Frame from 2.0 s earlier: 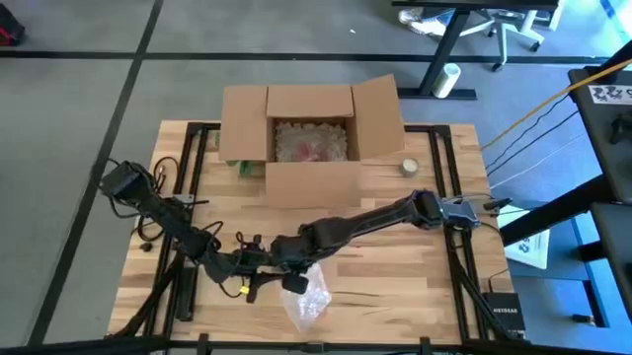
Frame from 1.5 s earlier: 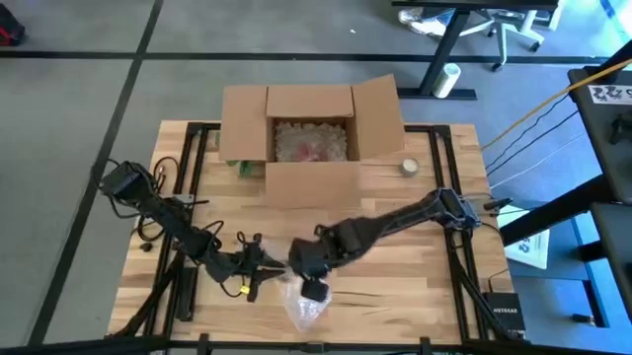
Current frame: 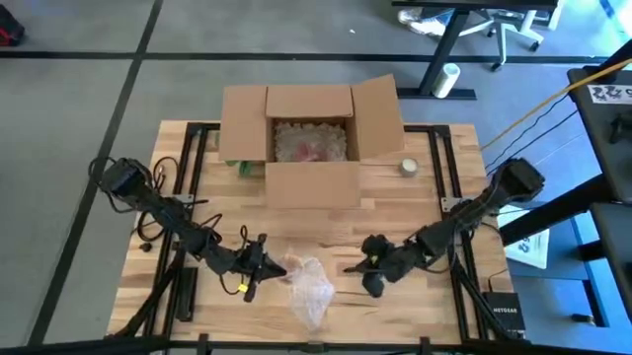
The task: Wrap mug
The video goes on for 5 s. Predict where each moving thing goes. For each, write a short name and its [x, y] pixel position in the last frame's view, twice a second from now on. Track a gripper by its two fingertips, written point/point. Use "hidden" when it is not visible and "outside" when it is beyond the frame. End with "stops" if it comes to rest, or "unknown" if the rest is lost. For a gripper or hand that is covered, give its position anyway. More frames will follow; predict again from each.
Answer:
clear bubble wrap sheet: [307, 289] [307, 290] [306, 285] [303, 282] [300, 283] [298, 286] [297, 285] [297, 283] stops
left gripper: [287, 273]/[287, 271] [287, 272]/[287, 270] [286, 271]/[286, 269] [282, 270]/[282, 268] [276, 272]/[276, 269] [273, 279]/[273, 276] [274, 278]/[275, 273] [276, 276]/[277, 268] [279, 275]/[281, 268] [283, 275]/[285, 271] [284, 275]/[286, 271]
right gripper: [344, 271]/[344, 269] [320, 286]/[318, 279] [301, 285]/[300, 278] [289, 274]/[289, 269] [284, 267]/[284, 263] [277, 269]/[277, 265] [286, 271]/[286, 266] [299, 273]/[299, 268] [305, 283]/[305, 277] [307, 297]/[307, 291] [296, 285]/[297, 280]

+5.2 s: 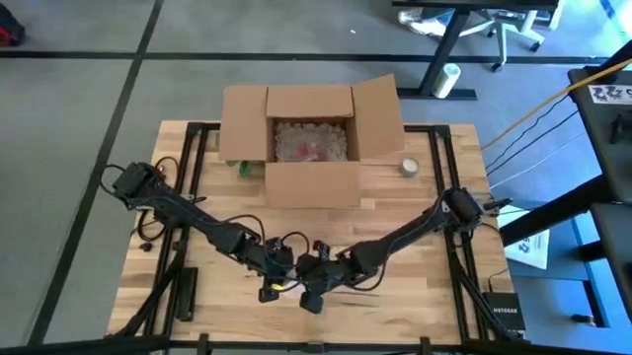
right gripper: [293, 279]/[294, 274] [290, 274]/[291, 269] [286, 272]/[287, 267] [284, 273]/[285, 268] [290, 276]/[291, 271] [310, 289]/[310, 282] [329, 302]/[329, 294] [321, 291]/[321, 285] [314, 280]/[313, 276] [307, 274]/[307, 270] [301, 268]/[300, 264]

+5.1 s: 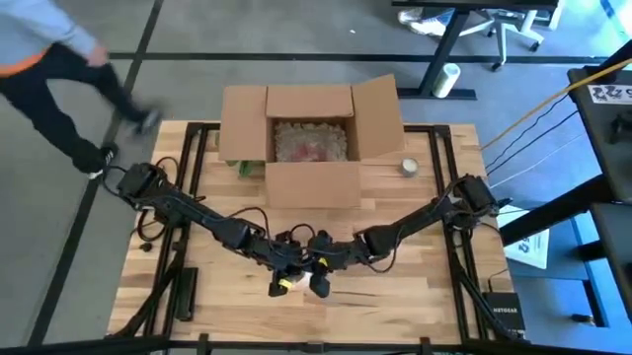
clear bubble wrap sheet: [297, 271] [297, 271] [296, 271] [297, 271] [298, 271] [301, 270] [303, 269] [307, 268] [310, 267] [315, 265] [319, 262]
beige mug: [292, 269] [292, 269] [292, 269] [292, 269] [294, 269] [297, 268] [300, 267] [304, 266] [308, 264] [313, 262] [317, 260]
left gripper: [291, 271]/[293, 267] [285, 270]/[287, 267] [274, 270]/[276, 266] [271, 270]/[273, 266] [278, 268]/[280, 264] [289, 273]/[291, 269] [296, 275]/[297, 272] [296, 272]/[297, 268] [292, 271]/[294, 267] [281, 268]/[283, 265] [273, 258]/[273, 256]
right gripper: [299, 266]/[299, 263] [298, 267]/[298, 264] [297, 267]/[297, 264] [297, 267]/[297, 264] [297, 267]/[297, 264] [296, 267]/[296, 264] [297, 266]/[297, 263] [300, 269]/[300, 265] [303, 268]/[303, 264] [307, 265]/[307, 261] [313, 261]/[312, 256]

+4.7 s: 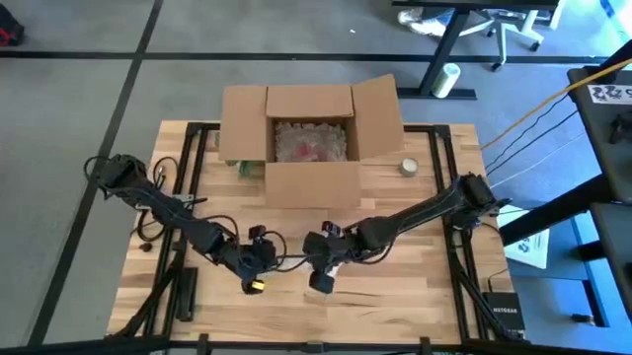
left gripper: [276, 266]/[278, 263] [269, 250]/[269, 248] [262, 236]/[262, 234] [260, 230]/[260, 228] [259, 226]/[259, 224] [258, 220]/[258, 219] [253, 210]/[253, 208] [241, 205]/[241, 203] [242, 200]/[242, 198] [245, 195]/[245, 193] [246, 194]/[246, 192]
right gripper: [309, 263]/[309, 259] [312, 259]/[311, 254] [310, 257]/[308, 252] [313, 257]/[307, 251] [318, 257]/[308, 250] [323, 256]/[308, 249] stops

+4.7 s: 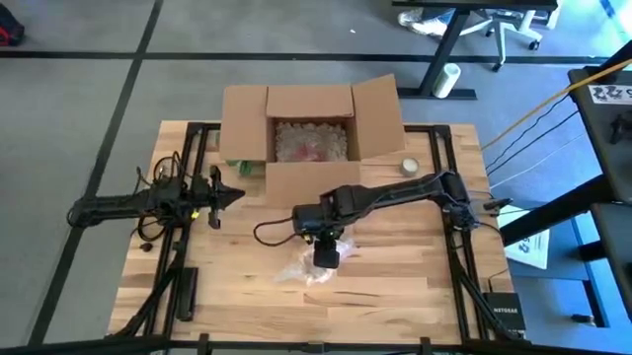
clear bubble wrap sheet: [316, 261] [313, 263] [309, 264] [286, 269] [262, 269] [243, 234] [238, 162] [281, 138] [289, 146] [286, 145] [283, 144]
beige mug: [316, 261] [313, 261] [309, 260] [287, 262] [262, 259] [244, 225] [242, 154] [287, 133] [292, 143] [288, 143] [283, 143]
right gripper: [331, 251]/[307, 247] [323, 252]/[306, 248] [315, 253]/[304, 250] [294, 256]/[286, 252] [272, 254]/[265, 250] [259, 222]/[253, 218] [264, 156]/[258, 150] [300, 141]/[295, 135] [299, 147]/[294, 141] [294, 145]/[289, 140] [289, 144]/[284, 138]

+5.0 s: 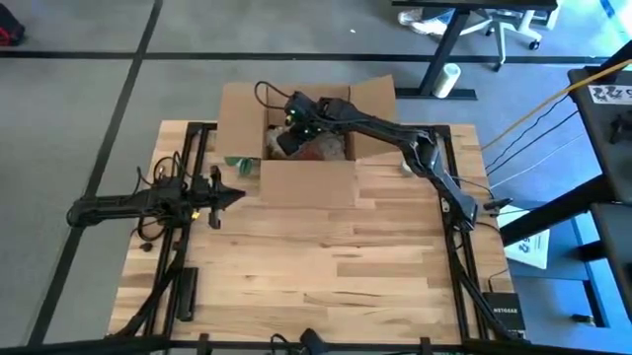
right gripper: [289, 144]/[284, 138] [294, 146]/[283, 136] [299, 147]/[284, 135] [304, 150]/[290, 137] [309, 153]/[297, 138] [321, 166]/[312, 154] [339, 187]/[334, 179] [356, 208]/[355, 204] [369, 209]/[369, 206] [374, 201]/[374, 199] [377, 190]/[377, 188]

